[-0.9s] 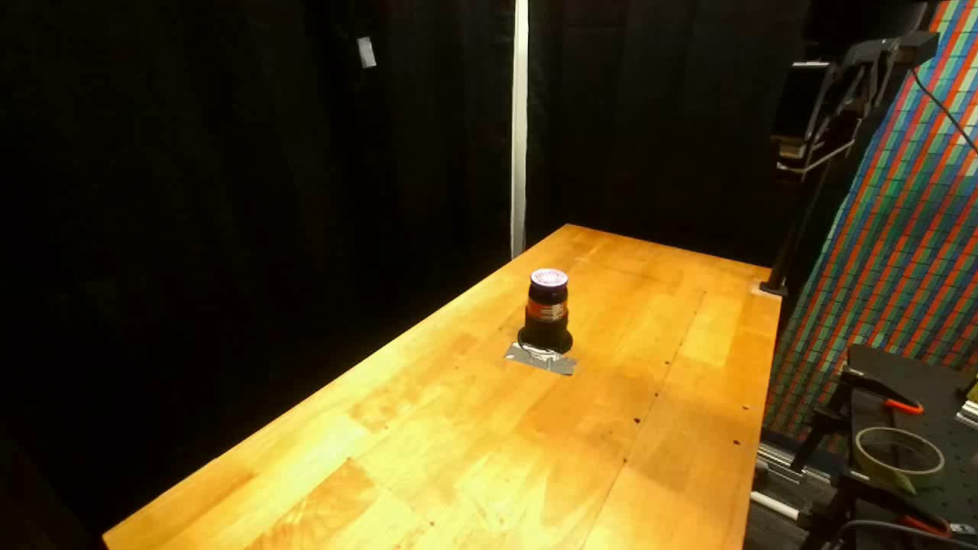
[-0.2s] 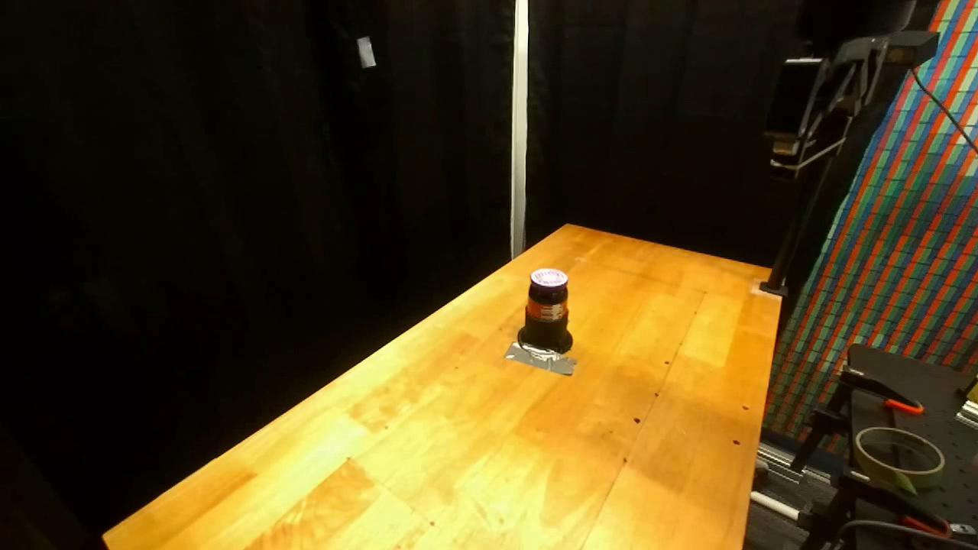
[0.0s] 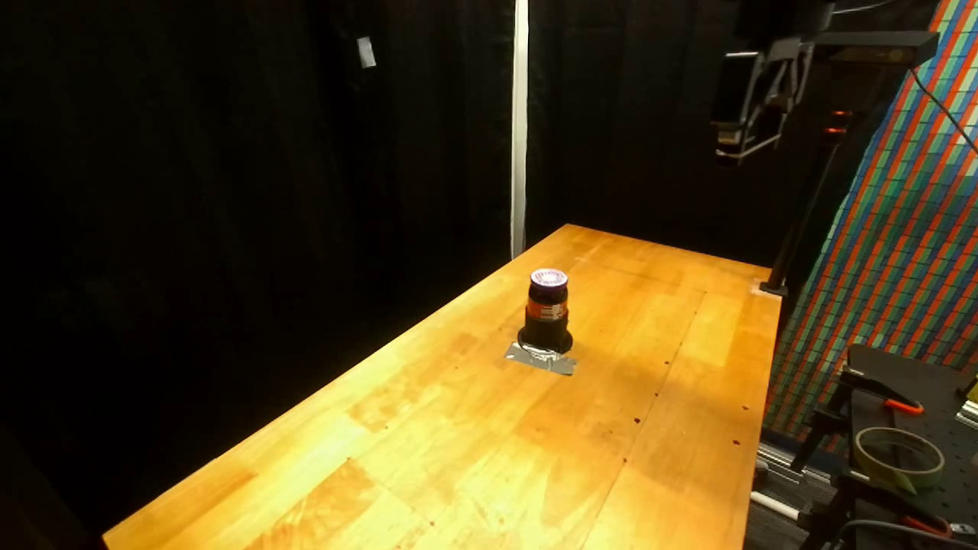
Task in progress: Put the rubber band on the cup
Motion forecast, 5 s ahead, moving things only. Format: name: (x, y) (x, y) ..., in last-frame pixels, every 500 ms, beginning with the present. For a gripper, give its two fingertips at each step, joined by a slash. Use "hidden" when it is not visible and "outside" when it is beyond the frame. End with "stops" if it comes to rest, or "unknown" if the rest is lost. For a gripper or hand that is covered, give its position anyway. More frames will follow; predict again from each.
thin tan rubber band: (747, 147) (631, 159) (558, 205) (543, 233) (531, 260) (535, 275) (542, 279) (549, 281) (555, 281) (562, 281) (570, 282)
gripper: (767, 148)/(733, 166) (645, 164)/(614, 175) (578, 207)/(546, 221) (556, 232)/(524, 247) (550, 257)/(518, 273) (554, 273)/(523, 290) (561, 277)/(529, 294) (568, 278)/(535, 293) (577, 287)/(542, 299) (583, 286)/(548, 294) (598, 284)/(562, 291)

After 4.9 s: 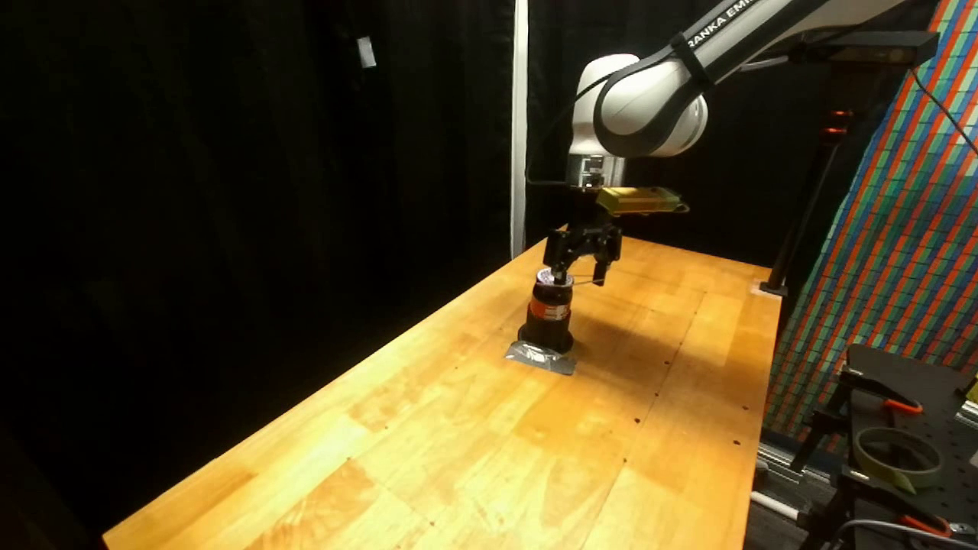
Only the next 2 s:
thin tan rubber band: (570, 281) (570, 287) (570, 301) (566, 304) (559, 298)
gripper: (597, 284)/(561, 292) (600, 290)/(564, 297) (600, 306)/(567, 319) (593, 310)/(566, 321) (581, 308)/(573, 312)

